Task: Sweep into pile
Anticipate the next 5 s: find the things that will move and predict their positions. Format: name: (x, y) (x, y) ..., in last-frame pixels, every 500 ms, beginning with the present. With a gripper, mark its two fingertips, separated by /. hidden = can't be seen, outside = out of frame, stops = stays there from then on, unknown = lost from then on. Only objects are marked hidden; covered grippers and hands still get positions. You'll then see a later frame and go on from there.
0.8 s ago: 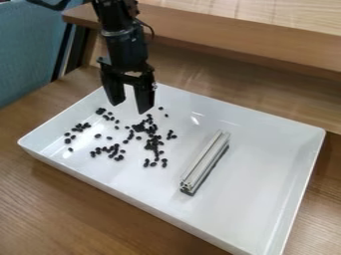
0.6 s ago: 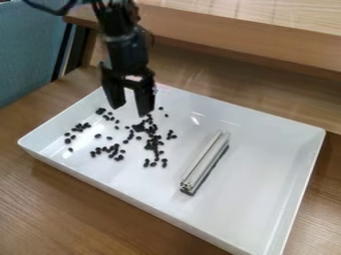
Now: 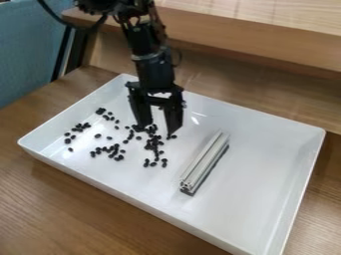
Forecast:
silver aluminum bar: (206, 161) (206, 161) (206, 161) (206, 161) (207, 161) (206, 164) (185, 172) (167, 169) (150, 153) (150, 140) (146, 131)
black beans: (128, 137) (128, 137) (128, 137) (128, 137) (128, 137) (128, 137) (128, 137) (127, 137) (126, 134) (123, 130) (120, 128)
black robot gripper: (144, 126)/(172, 133) (174, 140)/(204, 146) (182, 147)/(213, 154) (189, 156)/(222, 166) (197, 161)/(224, 172) (198, 167)/(217, 176) (177, 171)/(192, 182) (161, 167)/(171, 179) (144, 151)/(155, 163) (144, 139)/(155, 150) (140, 131)/(152, 141)

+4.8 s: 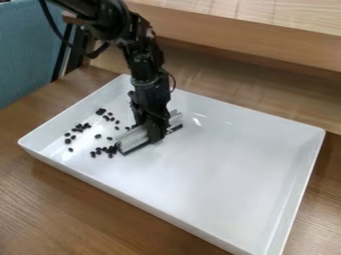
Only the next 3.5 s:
silver aluminum bar: (150, 133) (140, 129) (130, 126) (117, 126) (107, 126) stops
black beans: (122, 128) (116, 127) (110, 127) (104, 126) (100, 126) stops
black robot gripper: (144, 132)/(156, 142) (133, 129)/(146, 139) (121, 127)/(136, 135) (109, 127)/(125, 135) (100, 126)/(115, 134) (96, 126)/(113, 134) (86, 127)/(114, 136) (89, 123)/(118, 130)

